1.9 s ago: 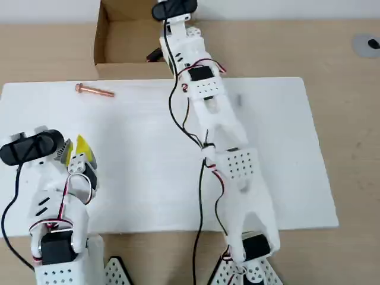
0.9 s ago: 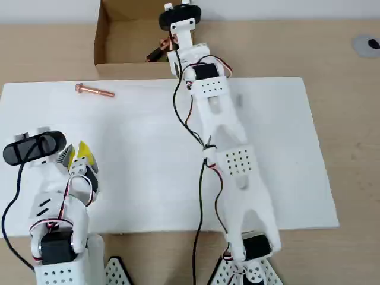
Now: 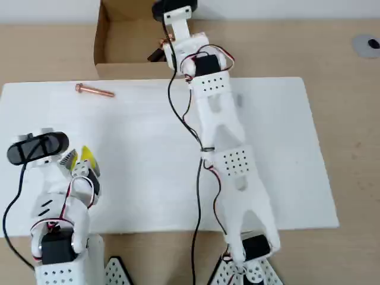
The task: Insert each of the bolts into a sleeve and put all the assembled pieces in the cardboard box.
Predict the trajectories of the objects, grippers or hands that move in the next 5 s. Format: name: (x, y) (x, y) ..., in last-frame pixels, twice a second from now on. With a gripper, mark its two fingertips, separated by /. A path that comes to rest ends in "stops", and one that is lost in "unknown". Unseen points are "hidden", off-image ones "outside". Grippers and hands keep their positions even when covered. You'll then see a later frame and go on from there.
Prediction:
copper bolt: (94, 90) (94, 90) (94, 90) (94, 90) (95, 90) (95, 88) (95, 88) (94, 97) (94, 99) (99, 86) (91, 90)
left gripper: (75, 149)/(84, 146) (73, 138)/(85, 130) (68, 115)/(80, 103) (67, 92)/(75, 79) (77, 94)/(83, 79) (80, 93)/(85, 78) (81, 93)/(85, 79) (83, 99)/(85, 91) (83, 99)/(85, 93) (85, 83)/(90, 78) (83, 77)/(89, 74)
right gripper: (166, 52)/(179, 48) (177, 53)/(192, 48) (191, 65)/(207, 60) (209, 103)/(224, 97) (220, 136)/(235, 130) (222, 143)/(236, 137) (222, 142)/(236, 137) stops

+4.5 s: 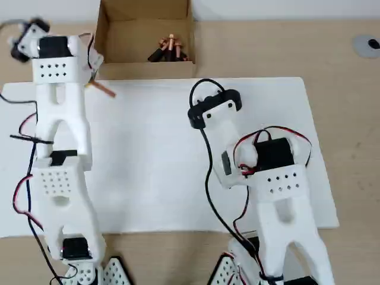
copper bolt: (99, 86) (91, 90) (98, 140) (104, 161) (106, 169) (108, 175) (108, 179) stops
left gripper: (85, 83)/(90, 78) (83, 77)/(89, 74) (85, 130)/(95, 126) (92, 151)/(102, 147) (96, 160)/(105, 157) (100, 168)/(107, 165) (101, 172)/(108, 170) stops
right gripper: (222, 142)/(236, 137) (224, 141)/(238, 136) (230, 152)/(241, 149) (219, 158)/(229, 154) (216, 162)/(225, 159) (216, 167)/(225, 163) stops

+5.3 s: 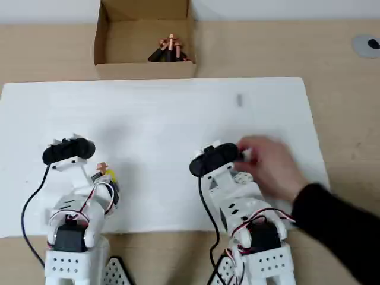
right gripper: (216, 169)/(225, 166) (216, 169)/(225, 166) (216, 169)/(225, 166) (216, 170)/(226, 165) (216, 172)/(228, 162) (225, 171)/(242, 155) (238, 166)/(251, 145) (236, 171)/(239, 145) (235, 168)/(238, 145) (236, 166)/(239, 146) (235, 165)/(238, 149)

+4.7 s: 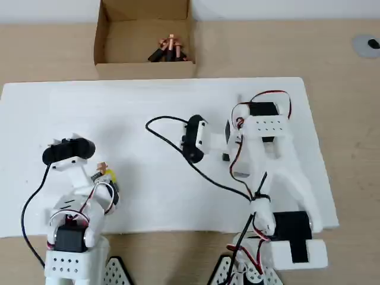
copper bolt: (107, 179) (107, 179) (107, 179) (107, 179) (107, 179) (107, 179) (105, 163) (85, 137) (90, 125) (118, 122) (134, 122)
black sleeve: (233, 157) (233, 157) (233, 154) (233, 148) (245, 125) (260, 116) (258, 120) (218, 130) (184, 138) (164, 148) (148, 156)
left gripper: (100, 172)/(107, 170) (100, 172)/(107, 170) (100, 172)/(107, 170) (100, 172)/(107, 170) (100, 172)/(107, 170) (100, 172)/(107, 170) (96, 155)/(104, 152) (72, 130)/(85, 126) (76, 119)/(92, 116) (107, 116)/(122, 114) (123, 115)/(137, 114)
right gripper: (236, 166)/(240, 147) (235, 164)/(237, 150) (234, 160)/(236, 150) (234, 153)/(237, 143) (243, 130)/(251, 121) (255, 121)/(267, 116) (252, 124)/(265, 121) (213, 132)/(224, 127) (178, 140)/(189, 133) (158, 150)/(169, 142) (144, 159)/(153, 148)

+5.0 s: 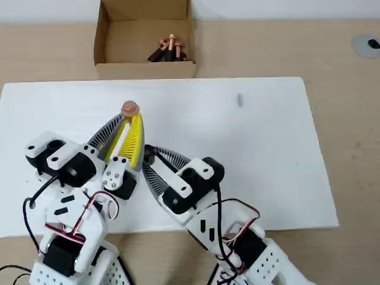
copper bolt: (134, 122) (133, 125) (134, 130) (142, 136) (138, 131) (138, 130) (140, 132) (141, 135) (153, 144) (171, 138) (182, 97)
black sleeve: (148, 156) (147, 156) (147, 156) hidden (147, 157) (148, 158) (148, 159) (148, 160) (155, 152) (171, 141) (191, 128)
left gripper: (123, 115)/(137, 114) (123, 118)/(138, 117) (124, 122)/(139, 122) (133, 129)/(146, 129) (128, 123)/(142, 123) (127, 122)/(141, 121) (129, 124)/(143, 124) (131, 126)/(144, 127) (141, 145)/(147, 148) (126, 147)/(145, 152) (92, 142)/(105, 143)
right gripper: (144, 159)/(153, 148) (143, 160)/(151, 149) (142, 160)/(151, 149) (143, 160)/(151, 149) (143, 161)/(152, 149) (143, 161)/(152, 150) (144, 162)/(153, 151) (145, 163)/(154, 152) (151, 154)/(161, 144) (165, 141)/(177, 133) (176, 101)/(189, 96)

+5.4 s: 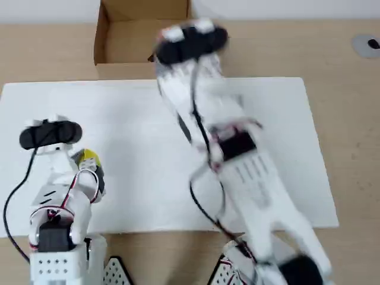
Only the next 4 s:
copper bolt: (166, 42) hidden hidden hidden hidden hidden hidden (187, 58) (187, 58)
left gripper: (82, 150)/(86, 149) (68, 152)/(73, 150) (70, 154)/(74, 153) (70, 154)/(74, 153) (70, 154)/(74, 153) (71, 156)/(75, 154) (72, 159)/(76, 157) (75, 165)/(79, 164) (81, 171)/(85, 169)
right gripper: (160, 48)/(172, 43) (159, 17)/(169, 15) (169, 32)/(178, 30) (180, 48)/(189, 46) (178, 50)/(189, 48) (180, 50)/(192, 48) (192, 49)/(206, 47) (242, 46)/(258, 46) (258, 107)/(272, 107)

